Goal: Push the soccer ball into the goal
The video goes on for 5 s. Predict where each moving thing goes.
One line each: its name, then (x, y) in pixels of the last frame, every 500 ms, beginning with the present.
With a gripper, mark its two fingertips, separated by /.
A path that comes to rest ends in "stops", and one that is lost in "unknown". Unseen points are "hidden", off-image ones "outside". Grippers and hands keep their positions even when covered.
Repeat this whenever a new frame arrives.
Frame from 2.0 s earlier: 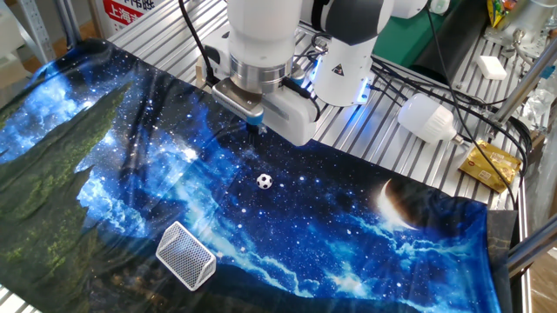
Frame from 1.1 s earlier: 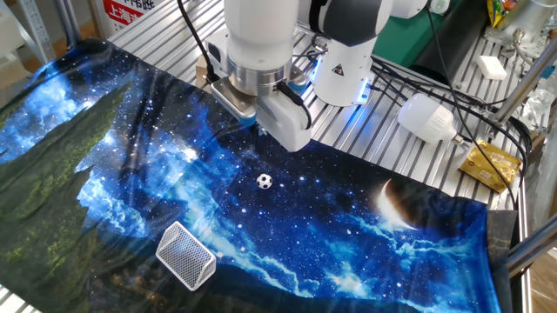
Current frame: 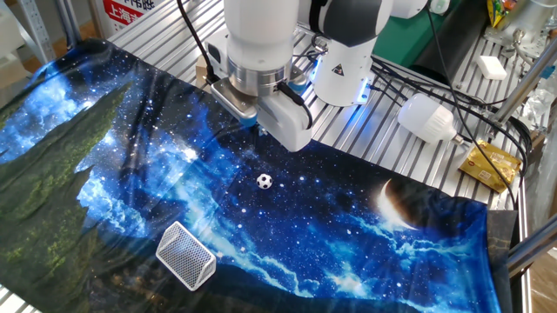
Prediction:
gripper: (257, 145)/(257, 145) (257, 145)/(257, 145) (257, 145)/(257, 145) (258, 145)/(258, 145) (260, 145)/(260, 145) (265, 146)/(265, 146) (280, 150)/(280, 150) (281, 151)/(281, 151) (285, 156)/(285, 156) (290, 163)/(290, 163) (290, 164)/(290, 164)

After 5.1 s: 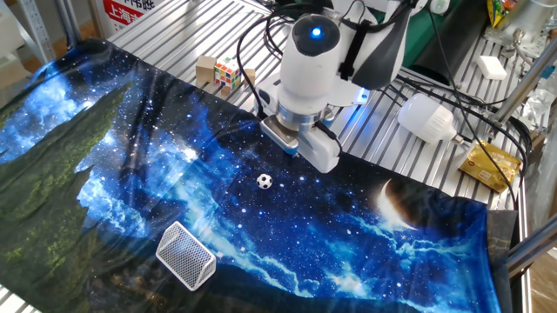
gripper: (289, 164)/(289, 164) (288, 168)/(288, 168) (287, 167)/(287, 167) (287, 166)/(287, 166) (288, 166)/(288, 166) (287, 166)/(287, 166) (285, 168)/(285, 168) (281, 171)/(281, 171) (279, 172)/(279, 172) (276, 175)/(276, 175) (276, 176)/(276, 176)

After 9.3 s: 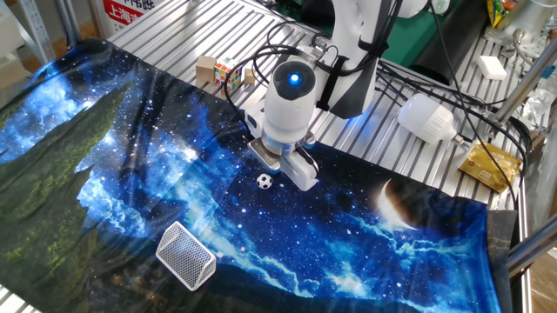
small black and white soccer ball: (265, 181) (265, 181) (265, 181) (265, 181) (265, 181) (265, 181) (265, 181) (263, 182) (256, 187) (247, 192) (241, 193)
gripper: (276, 176)/(276, 176) (276, 176)/(276, 176) (277, 176)/(277, 176) (277, 176)/(277, 176) (277, 176)/(277, 176) (277, 176)/(277, 176) (275, 178)/(275, 178) (275, 179)/(275, 179) (269, 184)/(269, 184) (267, 188)/(267, 188) (263, 190)/(263, 190)

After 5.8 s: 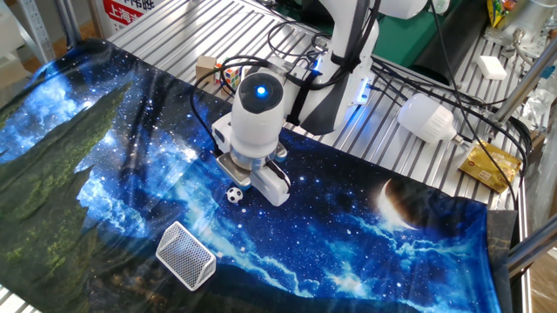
small black and white soccer ball: (234, 195) (232, 197) (227, 204) (222, 218) (220, 224) (218, 228) (213, 232) (208, 237) stops
gripper: (248, 190)/(248, 190) (248, 190)/(248, 190) (236, 198)/(236, 198) (229, 203)/(229, 203) (229, 210)/(229, 210) (227, 217)/(227, 217) (223, 224)/(223, 224) (218, 229)/(218, 229) stops

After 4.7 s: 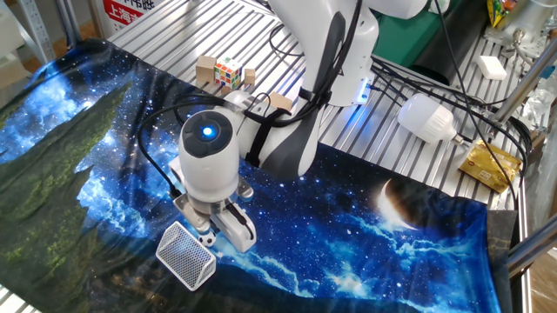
small black and white soccer ball: (207, 238) (207, 238) (206, 238) (204, 241) (198, 250) (191, 256) stops
gripper: (217, 230)/(217, 230) (217, 230)/(217, 230) (217, 230)/(217, 230) (216, 231)/(216, 231) (208, 240)/(208, 240) (204, 246)/(204, 246) (202, 250)/(202, 250) (204, 247)/(204, 247) (210, 242)/(210, 242) (220, 232)/(220, 232) (215, 230)/(215, 230)

